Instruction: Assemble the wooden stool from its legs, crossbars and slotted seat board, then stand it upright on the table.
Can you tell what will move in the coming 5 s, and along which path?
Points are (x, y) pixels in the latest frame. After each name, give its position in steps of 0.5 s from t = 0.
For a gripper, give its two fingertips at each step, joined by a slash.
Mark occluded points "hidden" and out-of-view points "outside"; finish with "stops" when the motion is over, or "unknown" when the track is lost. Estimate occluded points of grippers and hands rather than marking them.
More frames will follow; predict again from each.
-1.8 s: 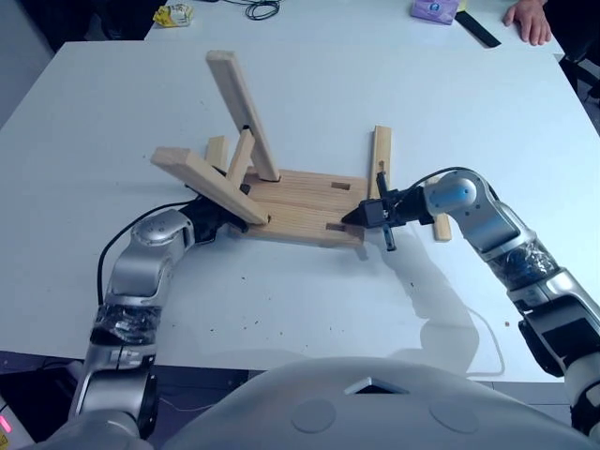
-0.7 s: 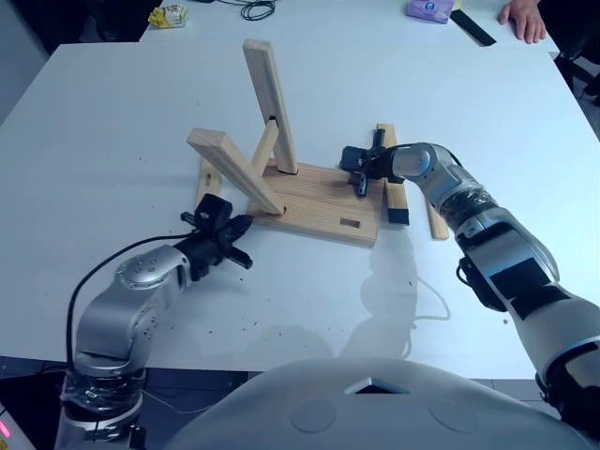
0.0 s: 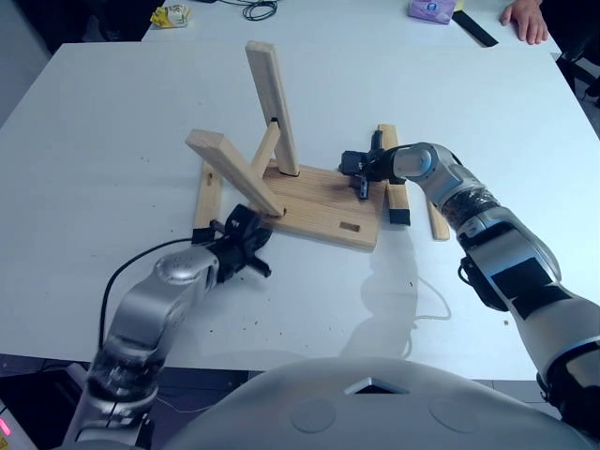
wooden seat board with two legs and crossbar attached: (286, 171) (288, 172) (296, 176) (302, 178) stops
short wooden crossbar: (436, 208) (436, 208) (436, 208) (436, 208) (436, 208) (436, 208) (436, 208) (436, 208) (436, 208) (438, 205) (459, 132)
left gripper: (269, 228)/(272, 231) (254, 186)/(257, 189) (259, 179)/(262, 183) (248, 165)/(251, 168) (195, 148)/(198, 149) (152, 147)/(156, 147) (127, 152)/(131, 151) (124, 149)/(128, 148) (127, 142)/(131, 142) (124, 128)/(128, 128) (108, 77)/(112, 76)
right gripper: (337, 170)/(338, 167) (332, 197)/(333, 194) (343, 188)/(344, 185) (362, 167)/(365, 164) (413, 150)/(421, 147) (426, 172)/(447, 168) (426, 187)/(452, 185) (425, 197)/(451, 196) (429, 208)/(444, 206) (431, 206)/(446, 204) (451, 137)/(470, 134)

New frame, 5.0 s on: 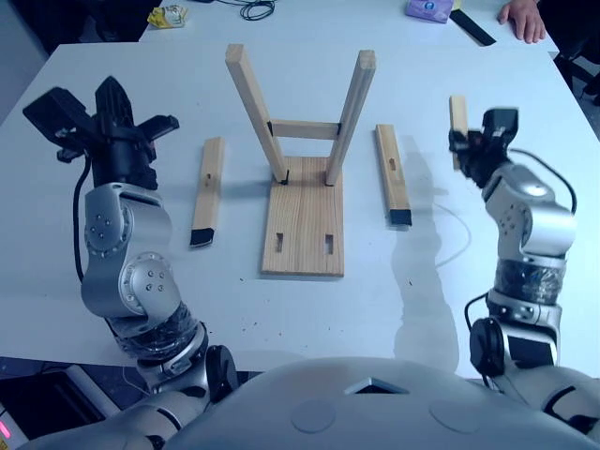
short wooden crossbar: (459, 132) (456, 83) (454, 34) (432, 8) (397, 24) (370, 57) (346, 96) (343, 116) (342, 126) stops
left gripper: (108, 77)/(112, 76) (184, 47)/(194, 47) (259, 18)/(275, 18) (313, 0)/(332, 0) (324, 0)/(342, 0) (339, 11)/(355, 14) (351, 70)/(365, 80) (356, 86)/(367, 98) (353, 94)/(363, 107) (350, 94)/(360, 107) (348, 94)/(358, 108)
right gripper: (451, 137)/(470, 134) (446, 84)/(465, 82) (442, 32)/(460, 31) (420, 0)/(437, 0) (388, 4)/(402, 3) (367, 47)/(379, 34) (350, 109)/(363, 85) (348, 133)/(358, 107) (347, 140)/(353, 116) (344, 141)/(351, 117) (345, 144)/(345, 113)

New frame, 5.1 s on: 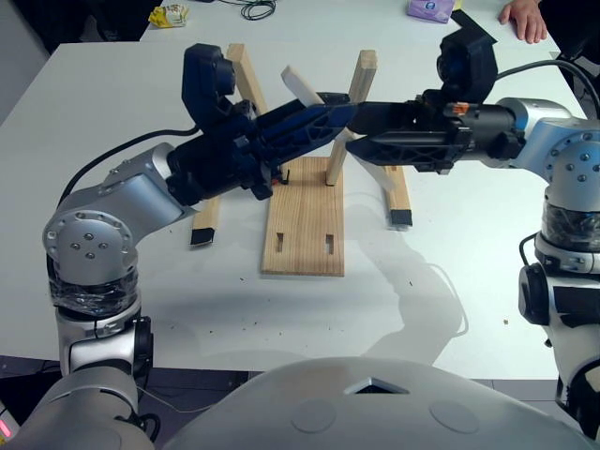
short wooden crossbar: (338, 128) (300, 170) (226, 173) (214, 169) (201, 164) (191, 161) (189, 165) (193, 174) (206, 196) (217, 220) (214, 228)
wooden leg with black tip: (209, 190) (209, 190) (209, 190) (208, 191) (207, 191) (206, 191) (206, 191) (211, 198) (222, 219) (228, 244) (230, 252)
left gripper: (348, 95)/(357, 108) (312, 148)/(319, 166) (230, 156)/(242, 167) (218, 152)/(229, 164) (206, 148)/(217, 160) (197, 145)/(207, 158) (195, 149)/(205, 163) (200, 159)/(209, 174) (216, 183)/(222, 200) (231, 208)/(234, 226) (228, 216)/(231, 235)
right gripper: (345, 145)/(344, 112) (387, 123)/(386, 92) (397, 119)/(411, 95) (404, 112)/(420, 91) (412, 104)/(429, 87) (418, 99)/(435, 84) (416, 100)/(433, 85) (414, 102)/(431, 86) (413, 109)/(431, 93) (412, 122)/(429, 106) (415, 121)/(430, 104)

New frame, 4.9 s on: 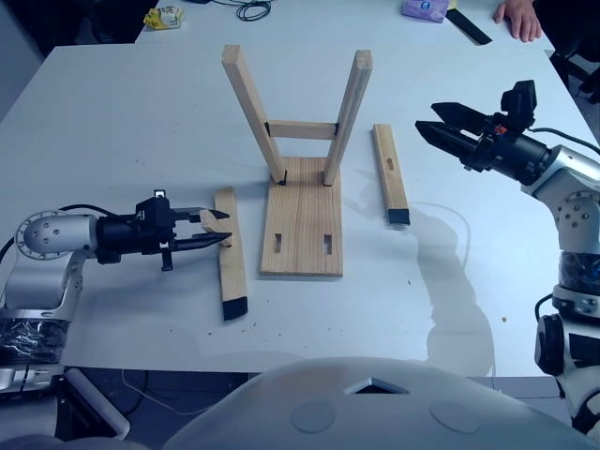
short wooden crossbar: (216, 228) (207, 231) (212, 220) (217, 209) (217, 205) (216, 200) (215, 193) (215, 188) stops
wooden leg with black tip: (231, 252) (230, 253) (228, 246) (228, 237) (227, 232) (227, 227) (227, 220) (228, 216) stops
left gripper: (230, 216)/(232, 234) (219, 218)/(223, 235) (226, 211)/(226, 228) (232, 202)/(230, 218) (233, 206)/(233, 223) (226, 200)/(229, 220) (206, 180)/(213, 206) (185, 130)/(208, 149) (164, 76)/(207, 79) (119, 32)/(174, 31) (148, 72)/(196, 67)
right gripper: (415, 122)/(431, 105) (412, 117)/(427, 99) (411, 131)/(429, 118) (412, 139)/(432, 129) (411, 133)/(430, 123) (410, 131)/(429, 122) (411, 137)/(429, 128) (414, 129)/(432, 121) (413, 114)/(432, 107) (406, 112)/(424, 107) (406, 108)/(425, 103)

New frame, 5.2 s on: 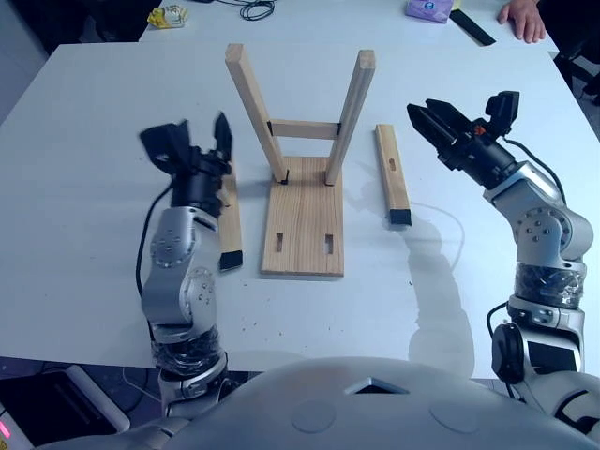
short wooden crossbar: (214, 187) (215, 186) (215, 186) (211, 186) (207, 186) (182, 175) hidden hidden hidden hidden hidden
wooden leg with black tip: (228, 213) (229, 212) (230, 211) (229, 211) (223, 211) (208, 198) (181, 146) (153, 86) (124, 25) (147, 23) (182, 35)
left gripper: (185, 120)/(222, 112) (61, 71)/(112, 69) (154, 195)/(187, 195) (200, 223)/(231, 231) (209, 229)/(233, 231) (194, 212)/(216, 216) (160, 153)/(187, 155) (121, 83)/(155, 85) (83, 14)/(123, 14) (112, 21)/(150, 23) (158, 46)/(190, 53)
right gripper: (407, 104)/(426, 99) (412, 120)/(432, 116) (426, 146)/(447, 145) (432, 155)/(454, 157) (430, 150)/(451, 152) (420, 148)/(441, 151) (413, 109)/(435, 111) (406, 59)/(431, 60) (400, 10)/(427, 10) (313, 6)/(348, 0) (205, 14)/(251, 0)

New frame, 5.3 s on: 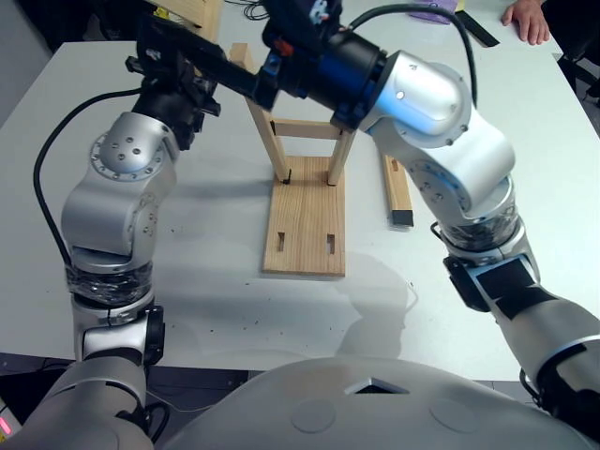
wooden seat board with two legs and crossbar attached: (302, 178) (313, 182) (323, 186) (323, 188) (326, 188) (330, 191) (334, 192) (339, 194) stops
short wooden crossbar: (176, 5) (187, 7) (197, 9) (208, 11) (225, 9) (233, 11) (237, 15) (241, 20) hidden hidden hidden
wooden leg with black tip: (203, 42) (216, 50) (228, 58) (225, 61) (232, 58) (236, 61) (241, 63) (245, 65) (227, 56) (204, 43) (186, 33)
left gripper: (186, 62)/(215, 70) (199, 67)/(228, 75) (212, 71)/(241, 80) (208, 77)/(237, 85) (216, 73)/(247, 82) (222, 75)/(252, 85) (226, 75)/(257, 85) (231, 75)/(262, 85) (213, 52)/(241, 59) (189, 23)/(214, 26) (171, 0)/(193, 0)
right gripper: (141, 19)/(192, 0) (147, 14)/(197, 0) (153, 8)/(202, 0) (163, 6)/(208, 0) (169, 0)/(220, 0) (175, 0)/(224, 0) (183, 0)/(231, 0) (191, 0)/(238, 0) (219, 0)/(258, 0) (253, 0)/(281, 0) (279, 0)/(300, 0)

